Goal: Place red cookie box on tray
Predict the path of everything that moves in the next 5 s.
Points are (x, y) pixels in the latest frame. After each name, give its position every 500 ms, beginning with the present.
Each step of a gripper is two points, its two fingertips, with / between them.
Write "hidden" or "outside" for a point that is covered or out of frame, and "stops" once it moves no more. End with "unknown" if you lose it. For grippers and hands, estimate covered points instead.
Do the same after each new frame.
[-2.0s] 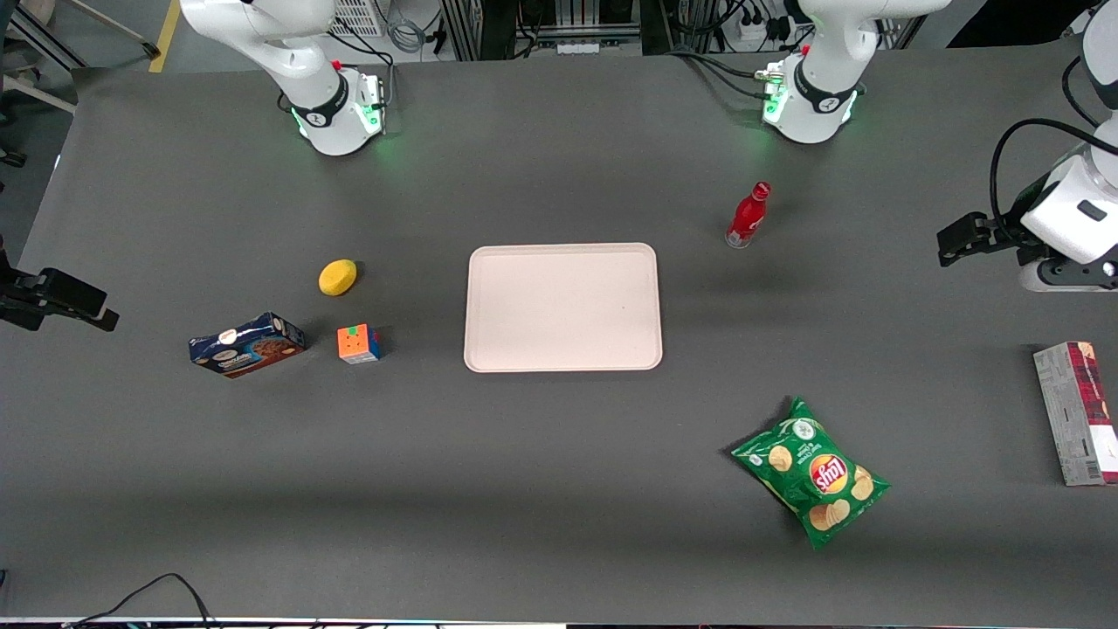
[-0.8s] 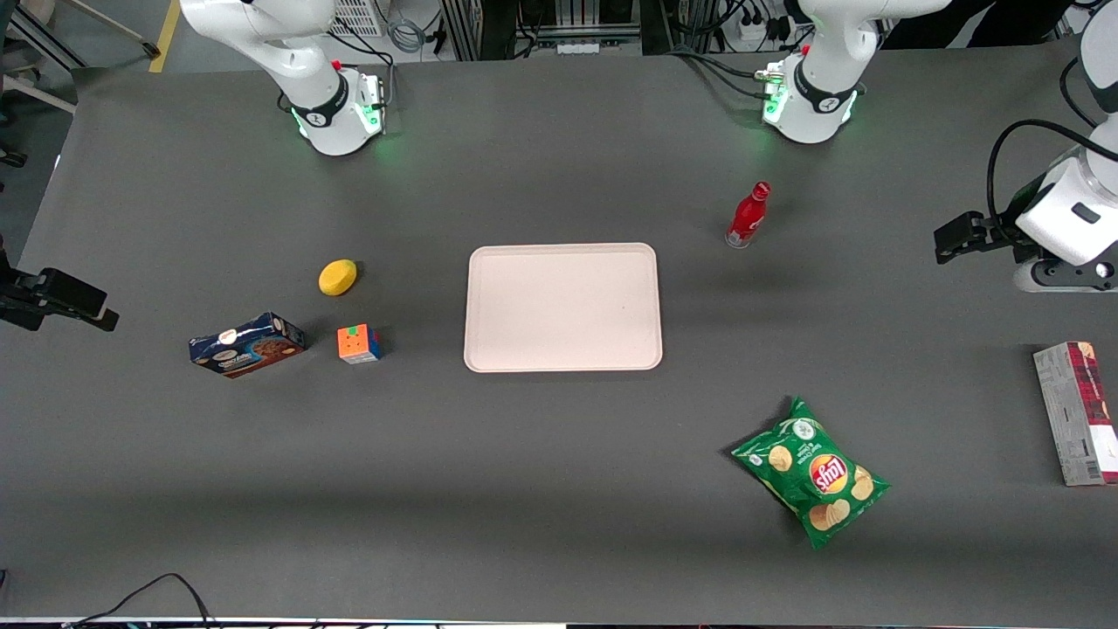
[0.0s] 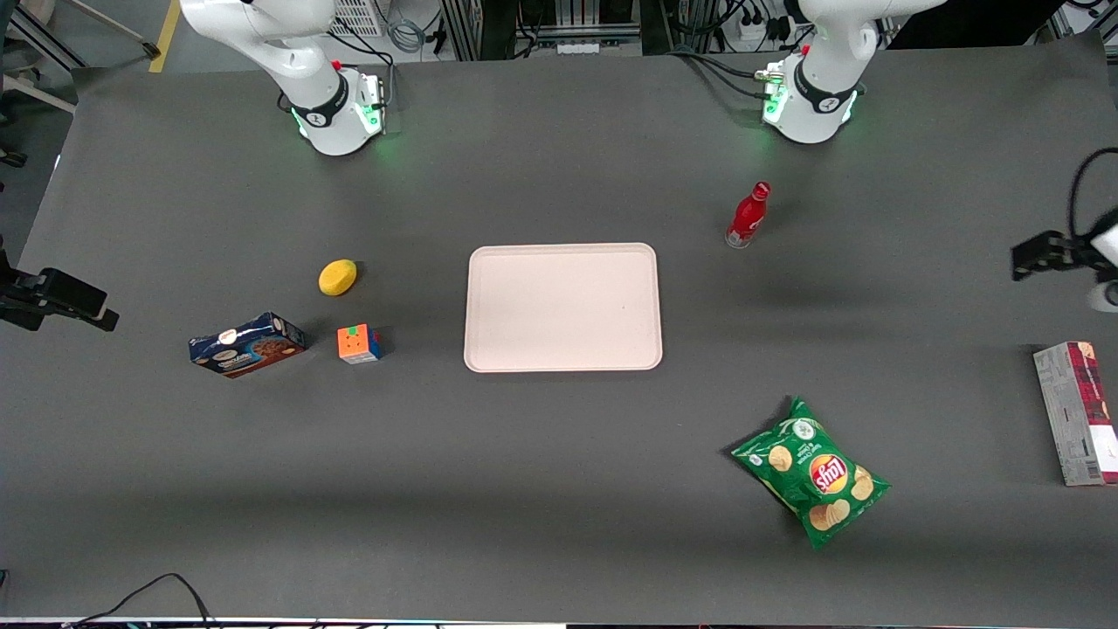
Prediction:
red cookie box: (1080, 414) (1080, 414) (1080, 414) (1080, 414) (1080, 414) (1080, 414) (1084, 417) (1092, 421) (1083, 416) (1023, 380) (956, 342)
right gripper: (1088, 280)/(1116, 280) outside outside outside outside (1078, 404)/(1106, 404) (1083, 407)/(1109, 407) (1091, 412)/(1113, 412) (1083, 408)/(1103, 408) (1023, 374)/(1048, 373) (957, 338)/(985, 336)

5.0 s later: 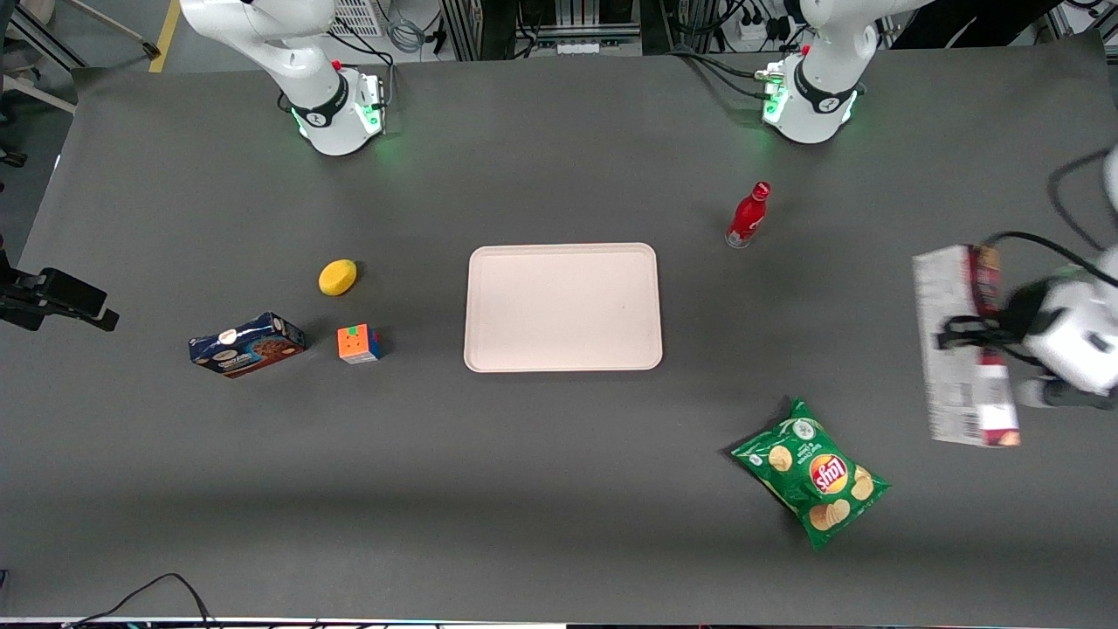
red cookie box: (966, 346) (801, 272) (700, 247) (655, 253) (646, 262) (637, 271) (633, 281) (631, 291) stops
right gripper: (968, 342)/(996, 341) (794, 269)/(824, 267) (689, 243)/(718, 242) (645, 245)/(669, 243) (636, 256)/(659, 254) (627, 267)/(650, 265) (624, 277)/(646, 275) (621, 286)/(643, 284) (617, 292)/(644, 290) (616, 292)/(651, 290) (652, 287)/(690, 285)

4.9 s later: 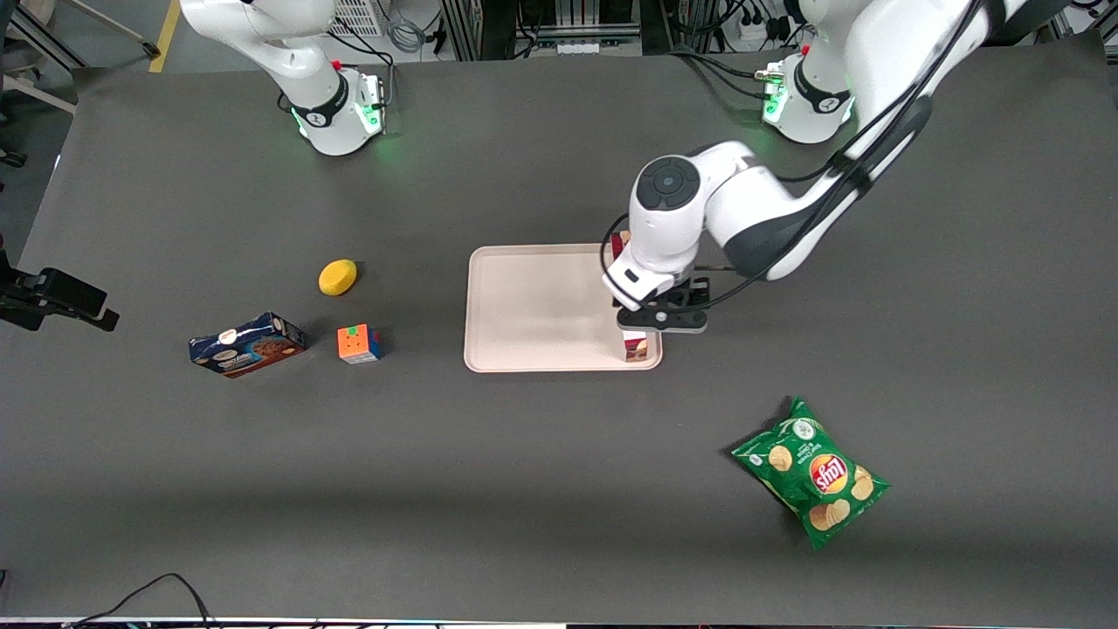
right gripper: (629, 294)/(666, 292) (746, 258)/(789, 258) (963, 242)/(1009, 242) (964, 249)/(1007, 249) (955, 257)/(994, 258) (945, 265)/(982, 267) (945, 268)/(982, 270) stops

